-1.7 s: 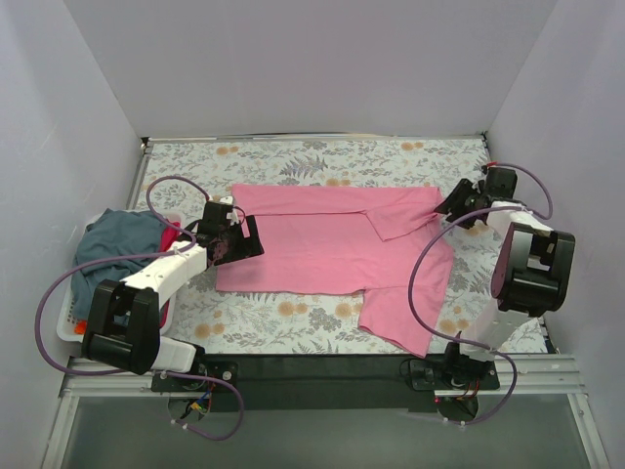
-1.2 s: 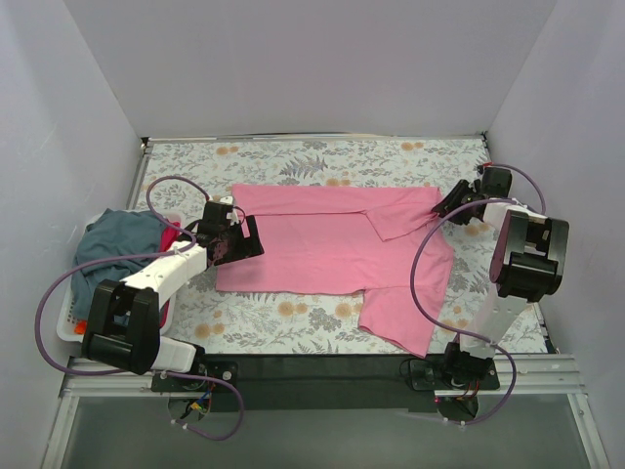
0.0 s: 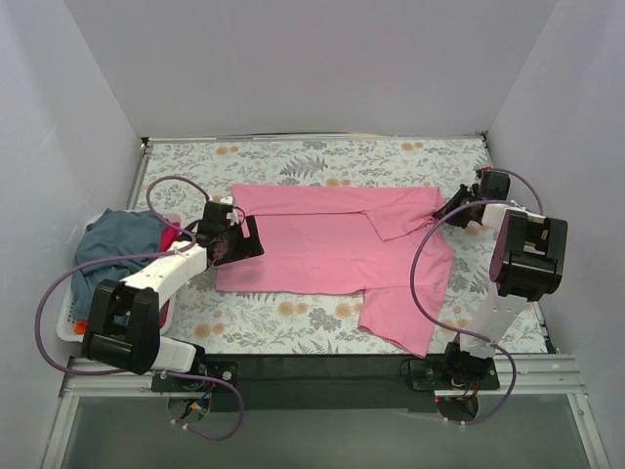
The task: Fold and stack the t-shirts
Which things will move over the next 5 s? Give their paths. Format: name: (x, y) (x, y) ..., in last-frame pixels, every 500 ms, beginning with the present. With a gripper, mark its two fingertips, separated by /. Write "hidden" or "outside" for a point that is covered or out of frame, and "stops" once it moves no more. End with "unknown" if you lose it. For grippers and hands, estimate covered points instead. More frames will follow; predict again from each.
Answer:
robot's right gripper: (435, 214)/(436, 215) (441, 212)/(442, 213) (433, 238)/(435, 239) (428, 239)/(429, 240) (419, 245)/(424, 249) (385, 218)/(395, 217) (377, 238)/(386, 235) (379, 235)/(382, 233) (379, 231)/(380, 230) (372, 233)/(374, 233) (360, 231)/(374, 230)

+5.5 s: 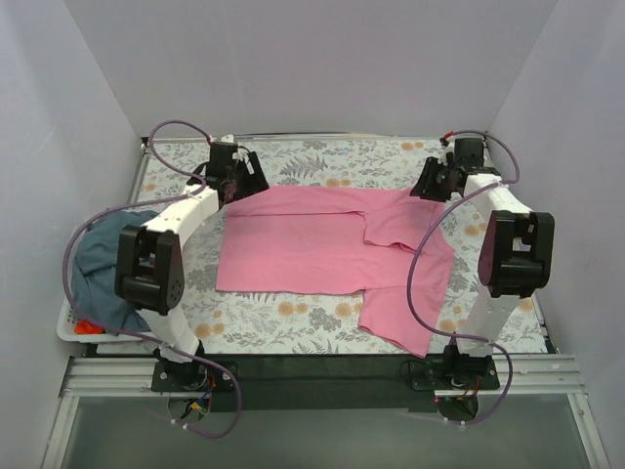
pink t-shirt: (346, 252) (346, 252) (353, 236) (353, 236) (353, 235) (353, 235) (353, 235) (353, 235) (355, 234) (357, 229) (356, 224)
robot's left gripper: (242, 194)/(266, 185) (239, 199)/(255, 192) (245, 189)/(260, 180) (232, 199)/(257, 186) (217, 271)/(245, 258) (222, 282)/(242, 273) (233, 277)/(237, 275) (234, 275)/(237, 274) (235, 275)/(238, 274) (229, 246)/(232, 245) (228, 240)/(231, 239)
robot's right gripper: (410, 193)/(419, 196) (420, 198)/(427, 203) (431, 183)/(436, 189) (438, 185)/(451, 192) (445, 253)/(460, 261) (446, 259)/(460, 266) (447, 264)/(460, 270) (445, 269)/(455, 274) (450, 274)/(451, 275) (457, 253)/(458, 254) (457, 240)/(458, 241)

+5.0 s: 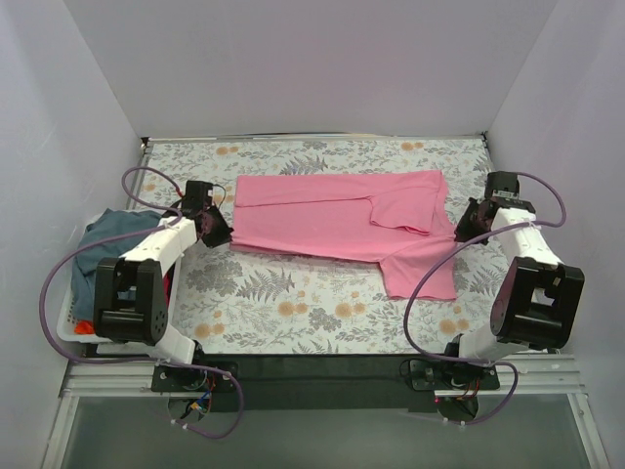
pink t-shirt: (356, 224) (355, 219) (355, 219) (355, 219) (355, 219) (355, 219) (355, 219) (350, 215) (344, 209) stops
robot's left gripper: (228, 240)/(231, 238) (230, 225)/(233, 223) (233, 231)/(236, 229) (223, 226)/(249, 211) (305, 262)/(334, 257) (353, 274)/(382, 274) (375, 276)/(393, 276) (387, 278)/(390, 277) (372, 208)/(375, 207) (363, 208)/(366, 207) (360, 199)/(368, 197)
robot's right gripper: (457, 239)/(458, 240) (453, 231)/(455, 232) (451, 237)/(453, 238) (447, 240)/(461, 248) (440, 273)/(455, 280) (442, 277)/(456, 285) (441, 278)/(446, 281) (440, 251)/(442, 252) (431, 186)/(432, 186) (421, 185)/(423, 185) (416, 179)/(424, 183)

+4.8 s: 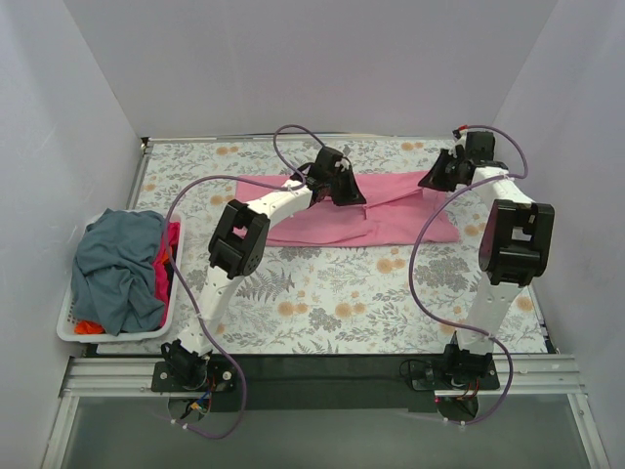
robot's left gripper: (363, 202)/(366, 201) (343, 198)/(366, 193) (303, 206)/(330, 205) (251, 250)/(279, 246) (245, 247)/(273, 243) (244, 247)/(272, 242) (227, 244)/(247, 233) (234, 231)/(253, 220) (235, 234)/(251, 224) (230, 236)/(247, 227) (235, 234)/(241, 230)
robot's right gripper: (420, 183)/(422, 184) (414, 176)/(425, 182) (402, 196)/(416, 206) (398, 197)/(411, 210) (390, 177)/(402, 190) (373, 163)/(384, 173) (364, 198)/(376, 200) (353, 227)/(365, 229) (345, 234)/(358, 236) stops

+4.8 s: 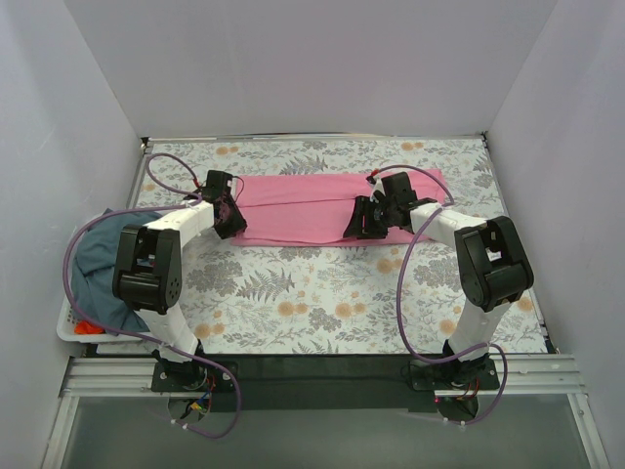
pink t-shirt: (341, 209) (340, 210) (339, 210) (339, 210) (338, 210) (338, 210) (337, 209) (336, 210) (335, 211) (335, 213) (336, 221)
robot's left gripper: (234, 234)/(243, 229) (236, 232)/(239, 230) (230, 233)/(233, 232) (230, 235)/(233, 234) (210, 242)/(231, 230) (238, 235)/(253, 228) (239, 232)/(249, 226) (229, 235)/(248, 223) (240, 231)/(254, 222) (241, 240)/(253, 233) (249, 274)/(265, 262)
robot's right gripper: (344, 235)/(356, 237) (344, 235)/(356, 237) (340, 236)/(351, 238) (336, 229)/(347, 232) (336, 220)/(346, 223) (334, 217)/(345, 220) (337, 217)/(347, 219) (374, 207)/(385, 212) (426, 223)/(434, 229) (438, 226)/(444, 231) (432, 214)/(440, 220)

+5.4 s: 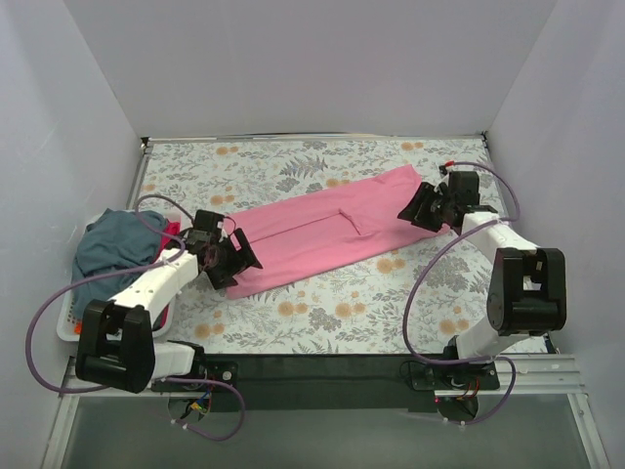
pink t-shirt: (332, 230) (340, 224) (348, 218) (352, 216) (352, 216) (352, 216) (351, 217) (350, 219) (347, 223) (351, 222) (355, 220)
robot's left gripper: (237, 282)/(261, 266) (237, 236)/(261, 224) (228, 248)/(253, 236) (236, 244)/(260, 233) (241, 242)/(263, 235) (243, 243)/(263, 237) (248, 242)/(255, 240) (237, 253)/(241, 252) (242, 218)/(245, 216) (291, 200)/(294, 199) (307, 190)/(310, 189)
robot's right gripper: (400, 215)/(412, 221) (399, 220)/(410, 227) (420, 178)/(434, 184) (325, 238)/(342, 228) (304, 300)/(315, 284) (297, 307)/(307, 291) (301, 305)/(305, 297) (293, 315)/(294, 313) (309, 282)/(310, 281) (350, 263)/(351, 262) (363, 253)/(365, 252)

